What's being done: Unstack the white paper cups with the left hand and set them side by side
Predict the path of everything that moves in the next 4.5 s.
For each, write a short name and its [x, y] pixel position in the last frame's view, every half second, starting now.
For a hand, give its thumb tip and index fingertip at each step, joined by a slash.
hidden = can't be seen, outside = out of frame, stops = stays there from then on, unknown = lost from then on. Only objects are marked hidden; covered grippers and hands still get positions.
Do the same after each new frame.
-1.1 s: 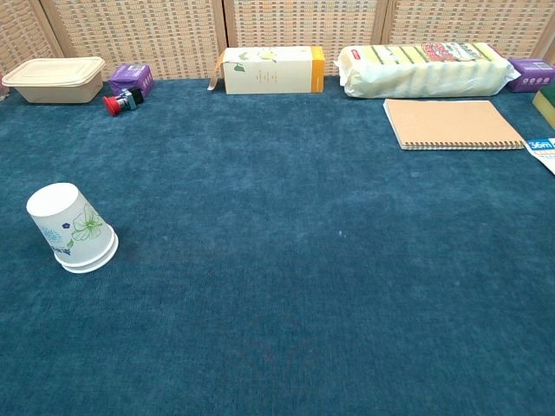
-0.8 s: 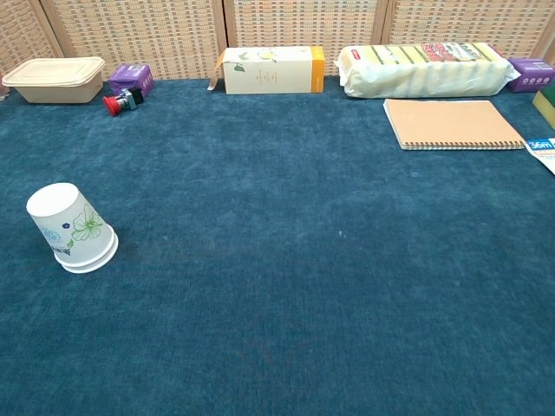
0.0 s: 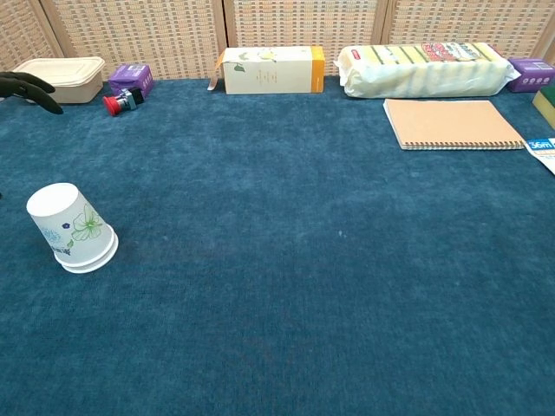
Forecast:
white paper cup with green flower: [72, 225] [72, 225] [71, 225] [64, 215] [39, 189] [0, 165] [26, 204] [58, 218] [69, 219] [75, 219]
white paper cup with blue flowers: [78, 231] [78, 231] [78, 231] [78, 231] [78, 231] [78, 231] [95, 234] [117, 238] [124, 239] [124, 239]
left robot hand: [1, 196]/[61, 112] [29, 220]/[75, 168] [37, 224]/[75, 180] [28, 212]/[61, 172] [15, 196]/[49, 154] outside outside [31, 213]/[58, 177] [38, 213]/[72, 157] [35, 212]/[80, 125]

